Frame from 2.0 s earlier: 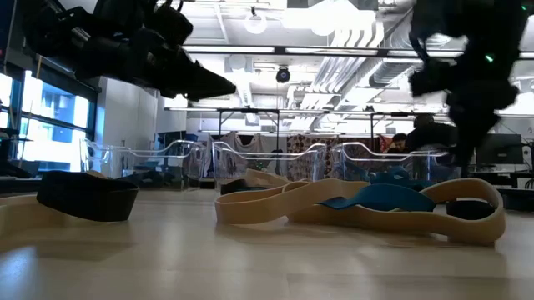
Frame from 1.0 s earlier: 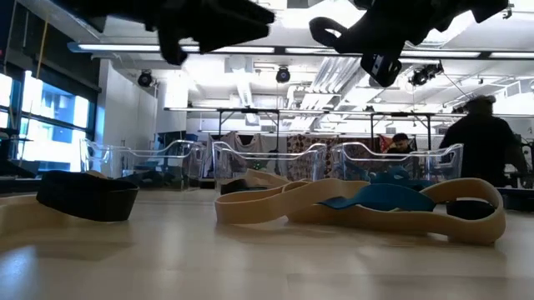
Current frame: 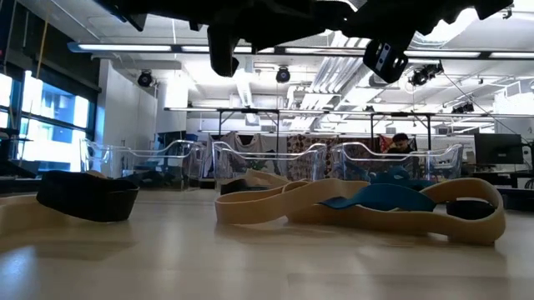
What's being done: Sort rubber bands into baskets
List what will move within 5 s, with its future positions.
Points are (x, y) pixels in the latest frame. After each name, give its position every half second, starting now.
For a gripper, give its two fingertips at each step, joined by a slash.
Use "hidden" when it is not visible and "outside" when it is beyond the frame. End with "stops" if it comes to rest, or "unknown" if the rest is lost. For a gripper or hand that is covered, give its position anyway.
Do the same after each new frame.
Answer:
black rubber band: (335, 17) (333, 40) (253, 80) (181, 118) (164, 165) (158, 176) stops
robot's left gripper: (330, 12)/(327, 23) (319, 33)/(319, 34) (244, 73)/(244, 73) (173, 108)/(173, 108) (157, 154)/(157, 154) (158, 159)/(161, 160) (169, 130)/(173, 130) (188, 100)/(186, 95) (192, 83)/(187, 76) (191, 78)/(185, 70) (191, 78)/(185, 70)
robot's right gripper: (347, 32)/(347, 32) (358, 58)/(354, 72) (365, 101)/(364, 110) (367, 109)/(367, 110) (367, 110)/(367, 110) (367, 110)/(367, 110) (368, 110)/(368, 110) (354, 99)/(353, 103) (327, 151)/(329, 159) (307, 193)/(308, 193) (300, 183)/(300, 183)

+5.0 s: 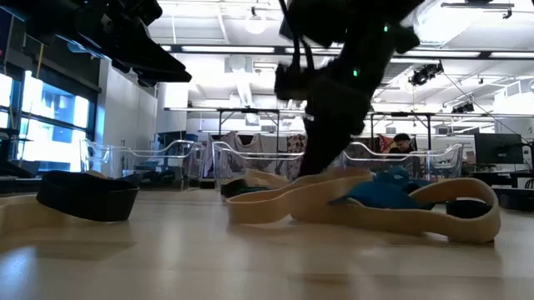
blue rubber band: (370, 194) (328, 157) (317, 137) (350, 141) (383, 145) (385, 159) (386, 174) stops
tan rubber band: (395, 212) (387, 212) (383, 212) stops
robot's left gripper: (191, 78)/(185, 70) (191, 78)/(185, 70) (191, 78)/(185, 70) (191, 78)/(185, 70) (191, 78)/(184, 70) (191, 78)/(184, 70) (181, 91)/(173, 84) (143, 106)/(130, 103) (125, 157)/(110, 161) (116, 170)/(99, 175) (96, 189)/(82, 194)
robot's right gripper: (300, 183)/(300, 183) (294, 113)/(294, 113) (324, 83)/(324, 83) (368, 84)/(368, 84) (385, 114)/(385, 114) (394, 152)/(394, 152) (381, 137)/(391, 133) (349, 122)/(350, 122) (328, 98)/(328, 98) (327, 91)/(327, 91) (327, 91)/(327, 91)

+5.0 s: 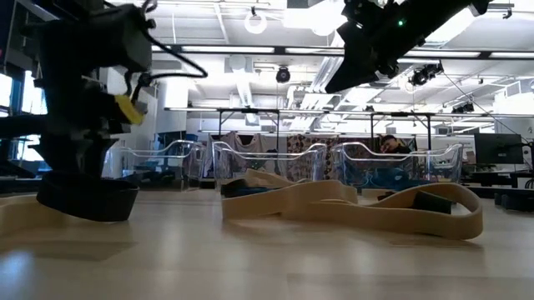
tan rubber band: hidden (113, 148) (138, 127) (177, 94) (176, 64) (199, 80) (220, 109) (240, 138) (257, 164) (265, 177) (267, 178)
blue rubber band: hidden hidden hidden (159, 156) (186, 185) (188, 191) stops
robot's left gripper: (93, 190)/(81, 195) (110, 153)/(110, 153) (176, 94)/(176, 94) (200, 68)/(200, 68) (209, 29)/(209, 29) (229, 48)/(229, 48) (262, 85)/(262, 85) (273, 123)/(273, 123) (274, 129)/(276, 128) (286, 109)/(291, 106) (264, 77)/(265, 70)
robot's right gripper: (327, 91)/(327, 91) (326, 91)/(326, 91) (303, 104)/(306, 105) (296, 94)/(300, 96) (251, 98)/(251, 98) (271, 98)/(271, 98) (312, 96)/(312, 96) (324, 98)/(324, 98) (329, 103)/(329, 103) (340, 127)/(340, 127) (379, 135)/(379, 135)

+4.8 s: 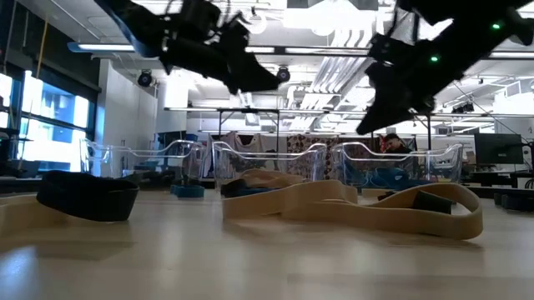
blue rubber band: hidden hidden hidden (400, 174) (391, 136) (382, 131) (383, 149) (384, 161) (384, 168) (383, 172) (382, 173)
robot's left gripper: (278, 88)/(282, 84) (246, 73)/(243, 64) (240, 70)/(234, 60) (241, 68)/(234, 58) (240, 69)/(234, 59) (240, 72)/(233, 61) (236, 78)/(229, 68) (228, 92)/(210, 85) (252, 124)/(230, 124) (251, 170)/(215, 172) (250, 206)/(223, 206)
robot's right gripper: (358, 132)/(358, 132) (401, 158)/(407, 158) (412, 195)/(434, 192) (420, 193)/(421, 193) (376, 112)/(376, 112) (385, 126)/(385, 126) (382, 147)/(382, 146) (383, 158)/(383, 158) (383, 163)/(391, 158) (375, 161)/(384, 156) (372, 160)/(380, 155)

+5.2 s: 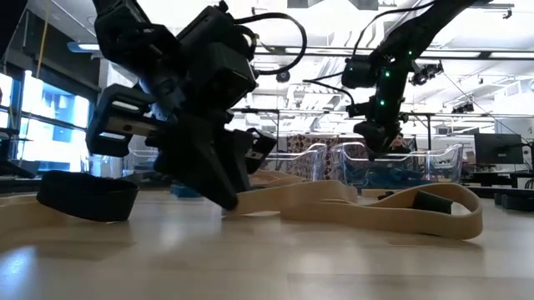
tan rubber band: (290, 197) (258, 144) (256, 140) (262, 148) (268, 157) (271, 160) (280, 173) stops
robot's left gripper: (246, 206)/(234, 206) (257, 108)/(257, 108) (254, 56)/(254, 56) (261, 82)/(261, 82) (270, 130)/(270, 130) (270, 132)/(273, 131) (282, 108)/(284, 104) (267, 72)/(267, 67) (254, 86)/(251, 80) (242, 78)/(236, 70) (241, 73)/(233, 65)
robot's right gripper: (372, 160)/(380, 155) (374, 129)/(383, 125) (366, 93)/(367, 93) (346, 109)/(346, 109) (347, 102)/(347, 102) (347, 90)/(347, 90) (380, 83)/(380, 83) (476, 114)/(475, 121) (517, 168)/(521, 165) (510, 186)/(513, 181) (530, 213)/(531, 210)

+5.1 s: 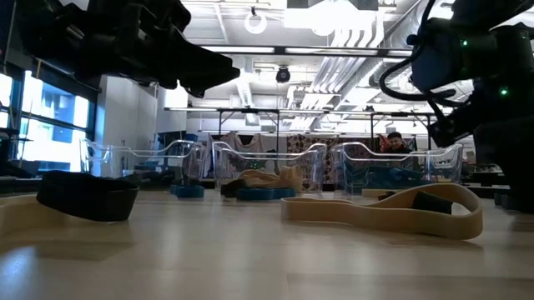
black rubber band: (517, 200) (403, 165) (288, 117) (278, 83) (299, 80) (302, 79) (302, 79) (300, 77) (294, 73) (281, 75) (239, 89)
robot's left gripper: (241, 74)/(234, 65) (242, 83)/(238, 79) (253, 73)/(251, 67) (279, 65)/(279, 61) (286, 49)/(286, 49) (286, 49)/(284, 44) (284, 61)/(284, 56) (288, 46)/(286, 38) (290, 23)/(289, 22) (288, 32)/(288, 32) (230, 61)/(230, 61)
robot's right gripper: (528, 214)/(528, 212) (377, 151)/(377, 151) (293, 71)/(293, 71) (282, 30)/(282, 30) (285, 19)/(285, 19) (284, 19)/(284, 19) (285, 19)/(285, 19) (284, 17)/(284, 17) (284, 8)/(284, 8) (286, 4)/(284, 17) (290, 27)/(288, 46)

